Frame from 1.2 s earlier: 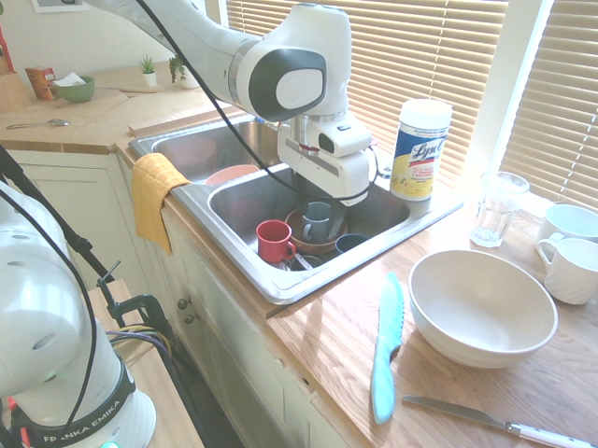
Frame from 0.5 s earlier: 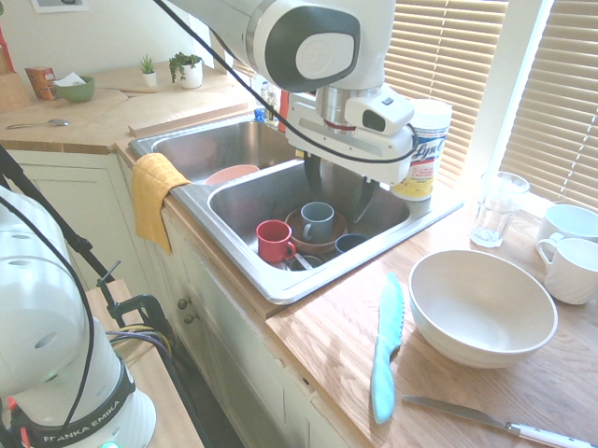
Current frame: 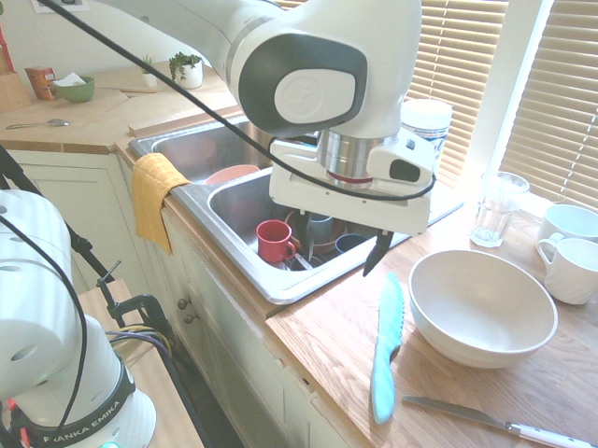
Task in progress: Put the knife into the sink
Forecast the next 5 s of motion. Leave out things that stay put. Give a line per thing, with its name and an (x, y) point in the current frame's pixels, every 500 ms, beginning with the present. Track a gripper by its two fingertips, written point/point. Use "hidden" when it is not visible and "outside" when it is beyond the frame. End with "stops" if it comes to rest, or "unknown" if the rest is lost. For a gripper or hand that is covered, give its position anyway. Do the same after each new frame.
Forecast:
light blue plastic knife: (387, 346) (387, 346) (387, 346) (387, 346) (387, 346) (383, 344) (380, 343) (377, 344) (377, 332) (374, 276) (354, 227)
gripper: (366, 268)/(314, 253) (379, 308)/(323, 296) (402, 348)/(342, 337) (408, 361)/(350, 349) (401, 351)/(347, 342) (398, 343)/(345, 333) (392, 351)/(356, 342) (386, 352)/(367, 347) (380, 349)/(372, 346) (380, 301)/(372, 299) (354, 235)/(347, 233)

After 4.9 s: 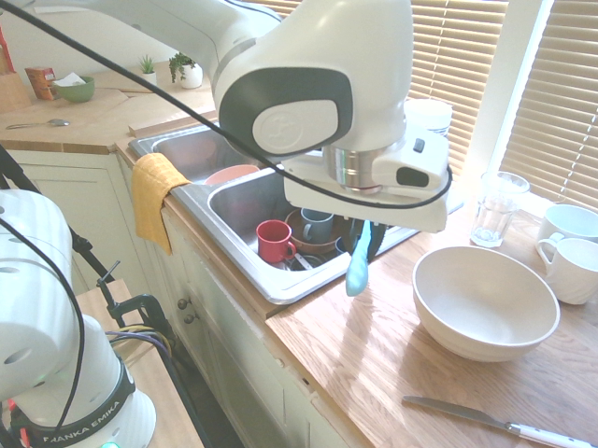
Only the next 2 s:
light blue plastic knife: (365, 229) (323, 221) (313, 226) (317, 238) (319, 253)
gripper: (366, 253)/(359, 251) (323, 220)/(317, 218) (307, 225)/(303, 223) (318, 241)/(314, 240) (316, 259)/(313, 257)

